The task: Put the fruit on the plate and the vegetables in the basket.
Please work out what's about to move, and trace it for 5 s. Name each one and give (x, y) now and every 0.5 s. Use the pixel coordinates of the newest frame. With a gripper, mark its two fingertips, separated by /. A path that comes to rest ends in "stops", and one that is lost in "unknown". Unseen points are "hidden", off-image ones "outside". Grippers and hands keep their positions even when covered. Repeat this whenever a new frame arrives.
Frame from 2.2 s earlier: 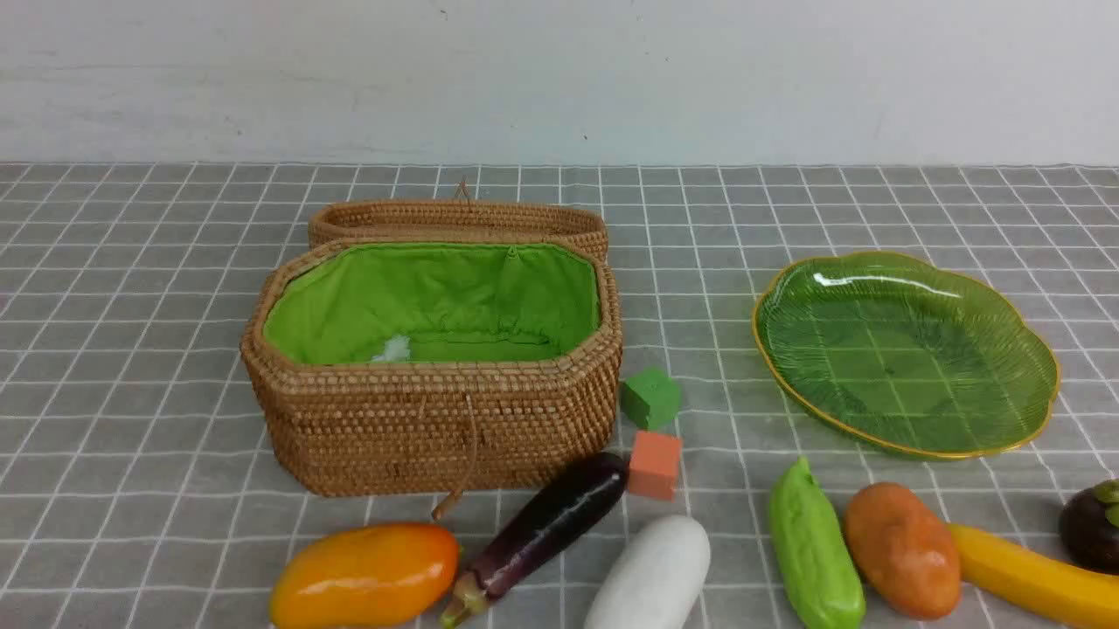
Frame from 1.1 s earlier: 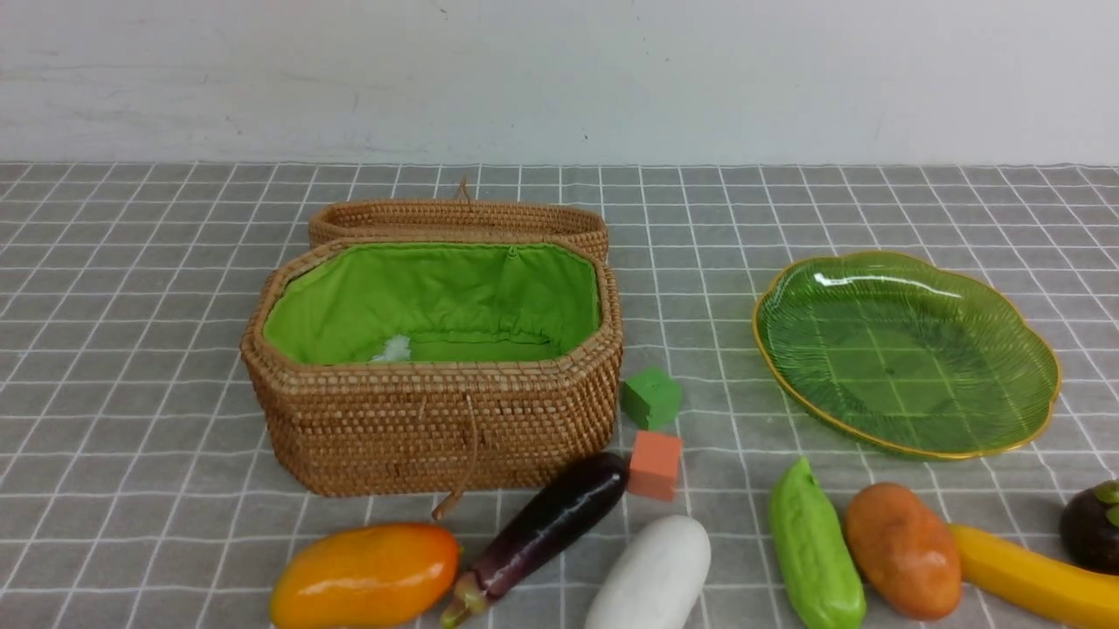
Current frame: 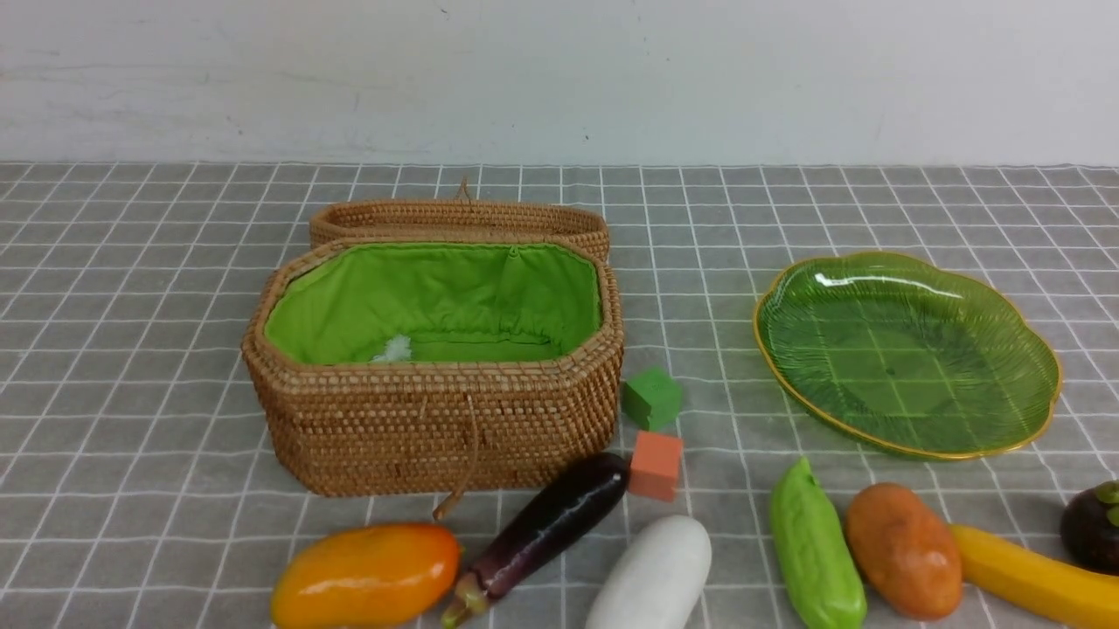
brown potato: (902, 550) (902, 550) (902, 550) (904, 557) (853, 354) (556, 248) (493, 278) (505, 333) (507, 344) stops
green gourd: (815, 549) (815, 549) (815, 549) (807, 549) (817, 554) (813, 554) (811, 554) (811, 554) (818, 543) (777, 298) (650, 262)
robot's right gripper: outside (1111, 354)/outside (890, 508)/(957, 489) (860, 566)/(936, 545) (855, 393)/(938, 380) (477, 230)/(541, 209) (497, 274)/(574, 251) (733, 379)/(819, 367) (773, 591)/(849, 594) (752, 369)/(815, 364) (443, 213)/(493, 199)

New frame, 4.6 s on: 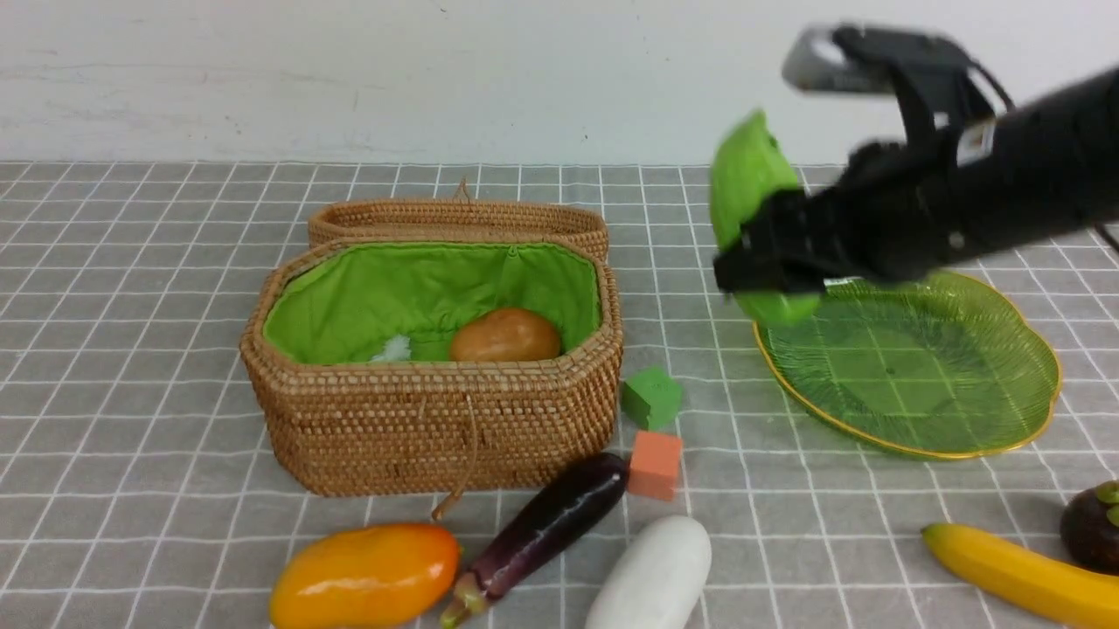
green gourd: (762, 218) (622, 273) (483, 327) (399, 360) stops
purple mangosteen: (1100, 528) (1100, 528) (1100, 528) (1100, 528) (1100, 528) (1097, 528) (1101, 449) (1066, 333) (946, 341) (938, 338) (933, 337)
robot's right gripper: (724, 280)/(785, 273) (430, 231)/(483, 217) (493, 274)/(563, 253) (1007, 435)/(1098, 386) (1104, 483)/outside (1068, 514)/outside (1059, 510)/outside (1063, 209)/outside (916, 338)/(980, 348) (955, 278)/(1044, 286) (990, 479)/(1064, 453)

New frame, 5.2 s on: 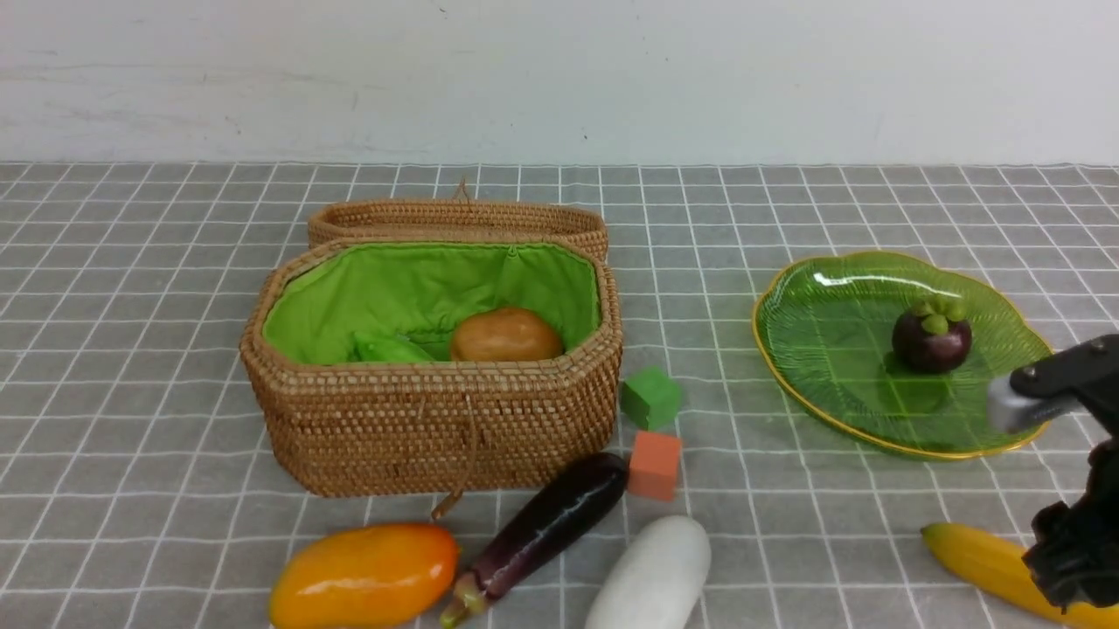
yellow banana: (1042, 580) (1032, 582) (941, 484) (851, 385) (872, 342) (909, 374) stops
robot's right gripper: (1044, 588)/(1111, 556) (1013, 623)/(1060, 595) (912, 396)/(950, 388) (796, 244)/(824, 265) (781, 236)/(840, 283) (675, 378)/(745, 386) (621, 531)/(704, 554) (1034, 385)/(1116, 355) outside outside outside

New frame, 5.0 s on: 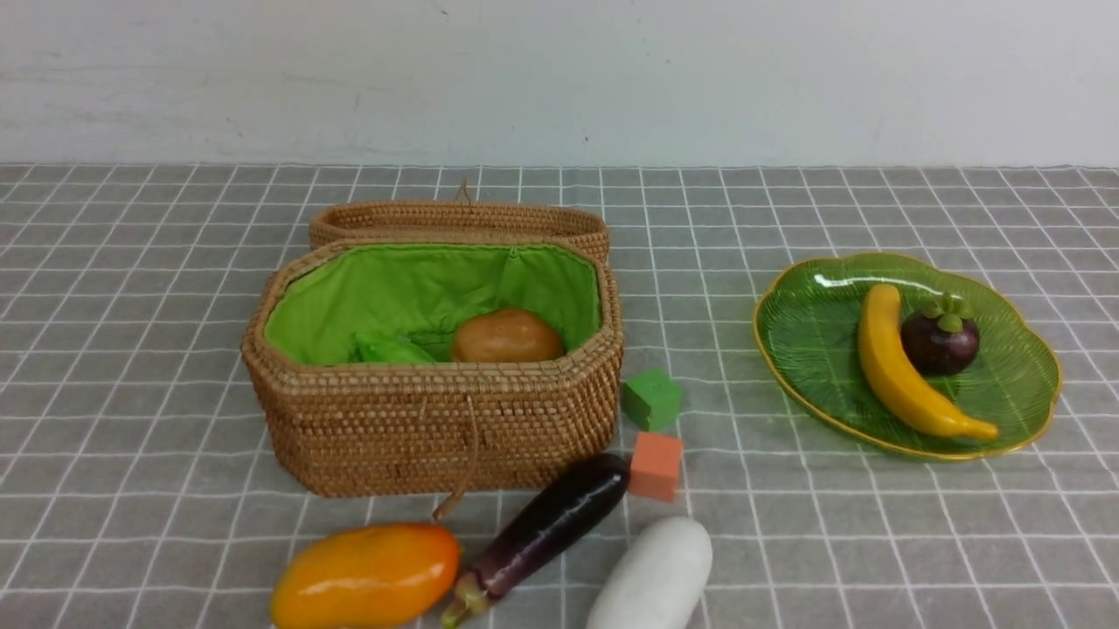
orange mango: (365, 578) (365, 578) (365, 578) (365, 578) (365, 578) (365, 578) (365, 578) (365, 578) (381, 578) (364, 542) (607, 216)
robot's left gripper: outside outside outside outside outside outside outside/(38, 598) (276, 534)/(341, 605) (353, 567)/outside (310, 576)/outside (553, 237)/(601, 295)

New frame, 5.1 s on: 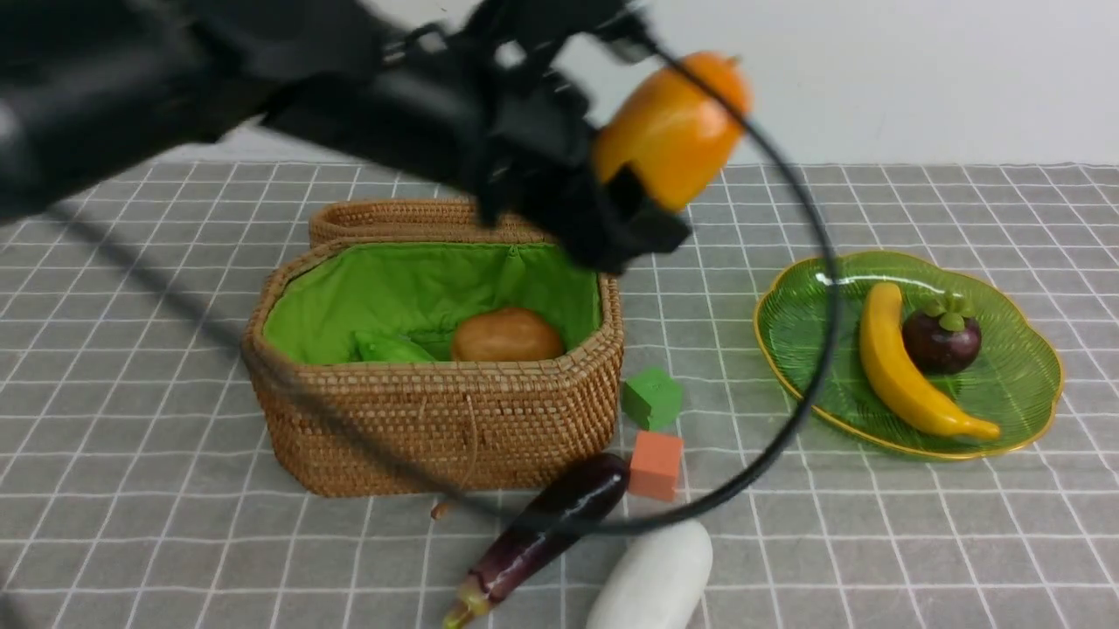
yellow banana: (909, 374) (909, 374) (917, 371) (931, 365) stops
orange mango: (670, 136) (852, 229) (868, 276) (846, 349) (857, 351) (867, 358) stops
white radish: (649, 584) (649, 584) (649, 584) (649, 584) (649, 584) (649, 584) (624, 577) (661, 363) (450, 245) (435, 266) (490, 369)
robot's left gripper: (639, 175)/(684, 234) (869, 273)/(921, 303) (860, 276)/(917, 298) (853, 283)/(924, 313) (548, 176)/(602, 222) (598, 460)/(669, 513) (606, 573)/(671, 613) (653, 355)/(727, 394) (370, 169)/(445, 189) (411, 245)/(486, 265) (382, 333)/(459, 380)

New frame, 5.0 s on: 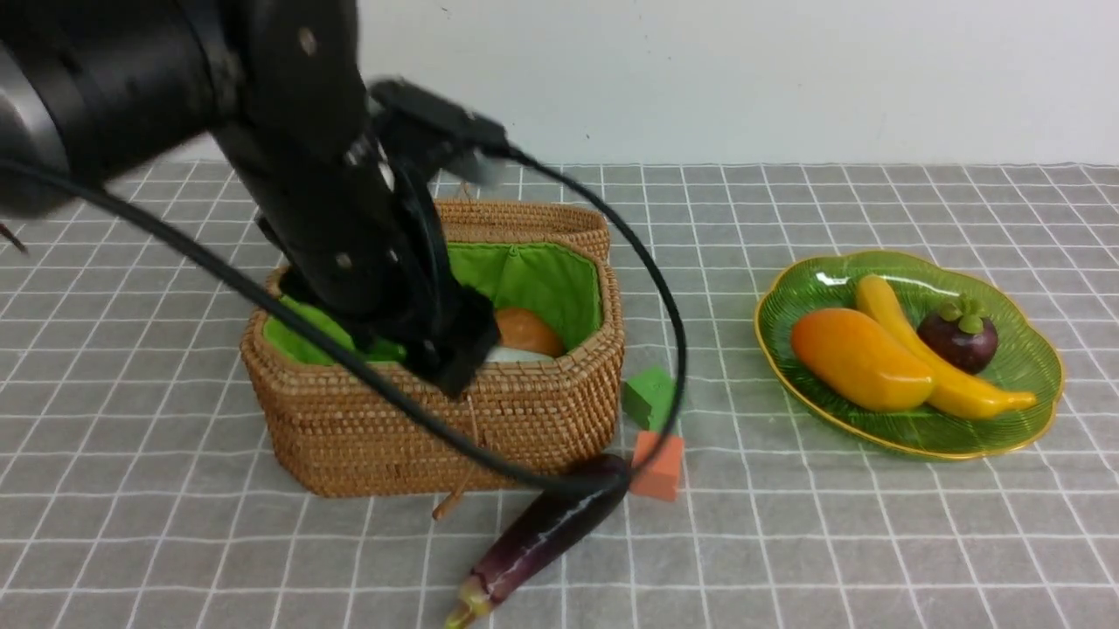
white radish: (490, 369) hidden hidden (490, 360) (497, 360) (510, 360) stops
purple eggplant: (542, 533) (542, 533) (520, 433) (466, 257) (435, 261) (445, 321) stops
robot's left gripper: (382, 333)/(459, 380) (529, 513)/(585, 573) (524, 505)/(560, 544) (374, 140)/(430, 163) (448, 264)/(497, 283) (316, 250)/(394, 286) (121, 276)/(121, 276) outside (8, 613)/(8, 613) (12, 432)/(13, 432) outside

